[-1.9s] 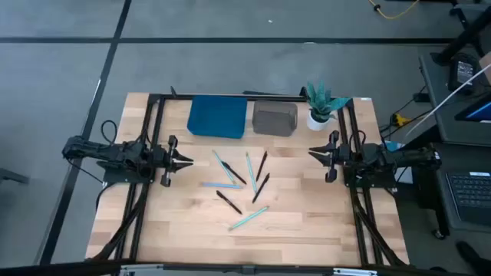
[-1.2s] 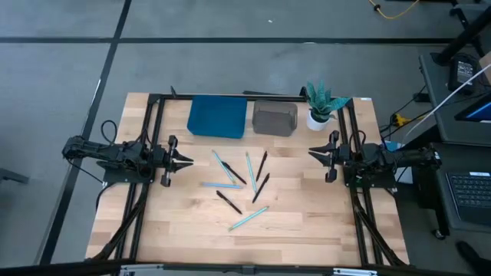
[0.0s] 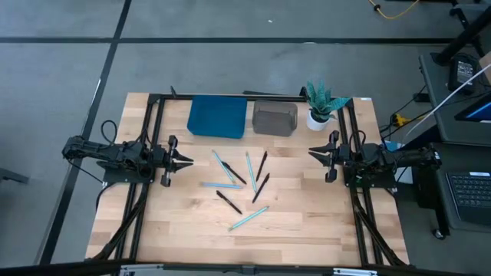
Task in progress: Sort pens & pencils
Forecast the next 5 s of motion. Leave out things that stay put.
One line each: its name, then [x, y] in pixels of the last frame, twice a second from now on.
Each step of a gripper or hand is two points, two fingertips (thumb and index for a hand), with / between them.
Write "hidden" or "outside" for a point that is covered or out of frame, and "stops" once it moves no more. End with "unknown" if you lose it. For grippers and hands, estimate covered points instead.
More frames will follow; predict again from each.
robot's left gripper: [194, 162]/[193, 164] [194, 162]/[193, 164] [194, 162]/[193, 164] [194, 161]/[193, 164] [194, 161]/[193, 163] [195, 155]/[195, 157] [208, 146]/[208, 149] [221, 136]/[221, 138] [229, 143]/[229, 145] [227, 147]/[227, 149] [223, 152]/[223, 154]
robot's right gripper: [309, 153]/[309, 150] [309, 153]/[309, 150] [309, 153]/[309, 150] [309, 153]/[309, 150] [309, 153]/[309, 150] [309, 152]/[309, 149] [305, 149]/[305, 146] [300, 140]/[301, 136] [282, 133]/[281, 130] [268, 147]/[268, 144] [268, 159]/[267, 156]

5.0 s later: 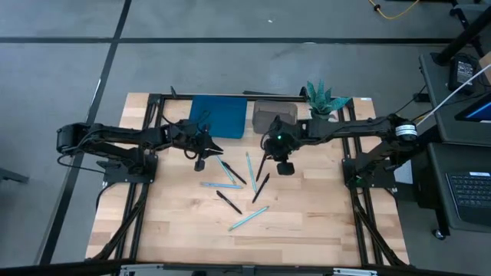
black pen: [262, 166] [262, 166] [262, 166] [262, 166] [262, 166] hidden hidden [252, 154] [250, 152] [246, 149] [246, 130]
hand on the left: outside outside outside outside outside [33, 32]/[28, 36] [35, 21]/[30, 24] [26, 9]/[21, 12] [13, 6]/[8, 8] [5, 6]/[2, 8] [11, 7]/[6, 8]
hand on the right: outside outside outside outside outside [123, 18]/[128, 22] [112, 23]/[118, 28] [92, 28]/[98, 34] [78, 27]/[84, 33] [72, 24]/[79, 30] [70, 23]/[77, 30]
robot's right gripper: [268, 159]/[267, 156] [269, 158]/[268, 153] [268, 163]/[265, 158] [263, 166]/[259, 162] [264, 167]/[260, 163] [264, 171]/[260, 167] [265, 171]/[261, 168] [263, 169]/[262, 168] [254, 165]/[253, 164] [246, 161]/[245, 160] [248, 152]/[248, 150]

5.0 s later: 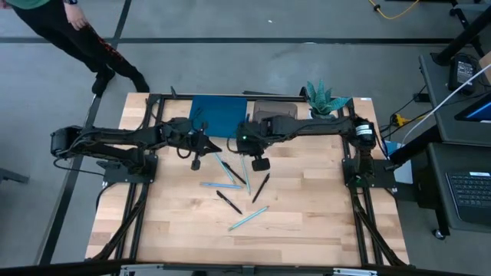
black pen: [246, 130] [252, 138] [269, 131] [274, 125] [281, 119] [279, 117] [277, 116] [278, 118] stops
robot's right gripper: [248, 152]/[248, 150] [255, 142]/[255, 141] [266, 131]/[266, 130] [268, 125]/[268, 123] [276, 118]/[276, 117] [274, 115]/[274, 114] [273, 115]/[273, 114] [276, 118]/[277, 118] [278, 123]/[278, 122] [275, 121]/[275, 120] [273, 121]/[273, 121]

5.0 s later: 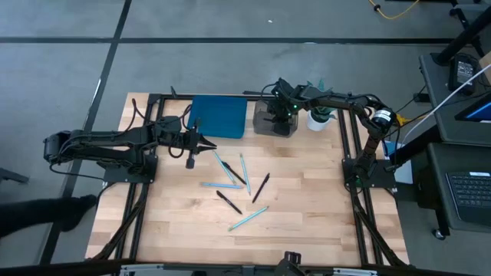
robot's left gripper: [217, 147]/[217, 148] [216, 148]/[216, 149] [216, 141]/[216, 143] [218, 141]/[218, 141] [209, 142]/[209, 142] [199, 144]/[199, 144] [199, 147]/[199, 148] stops
robot's right gripper: [273, 121]/[273, 121] [273, 122]/[274, 120] [265, 117]/[265, 114] [255, 118]/[256, 115] [255, 123]/[255, 122] [259, 144]/[259, 144] [258, 169]/[258, 168] [258, 176]/[258, 175] [259, 178]/[257, 173] [261, 187]/[258, 183] [263, 191]/[261, 187]

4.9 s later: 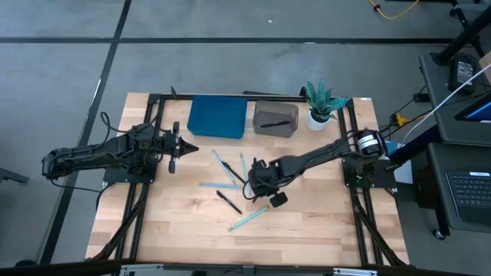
black pen: [261, 188] [261, 187] [261, 187] hidden hidden hidden [252, 164] [251, 162] [252, 156] [255, 146] [266, 141]
robot's right gripper: [263, 191]/[260, 186] [264, 192]/[261, 187] [264, 191]/[262, 188] [263, 189]/[263, 188] [258, 189]/[258, 188] [257, 187]/[257, 186] [255, 180]/[255, 179] [255, 168]/[254, 167] [256, 156]/[256, 155] [258, 148]/[257, 146] [268, 142]/[268, 140]

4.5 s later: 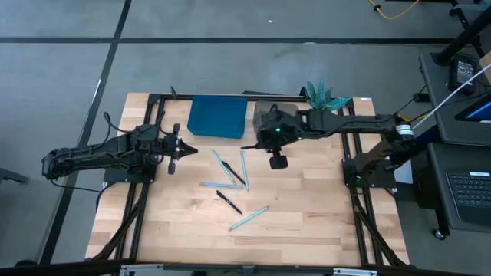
black pen: [255, 146] [266, 141] [276, 135] [286, 130] [281, 123] [276, 117] [277, 120] [277, 126] stops
robot's right gripper: [258, 148]/[257, 146] [268, 142]/[268, 140] [271, 135]/[271, 134] [277, 128]/[277, 126] [280, 115]/[281, 114] [273, 115]/[274, 114] [276, 122]/[276, 121] [275, 127]/[275, 126] [272, 127]/[273, 122] [271, 125]/[272, 121] [270, 125]/[270, 125]

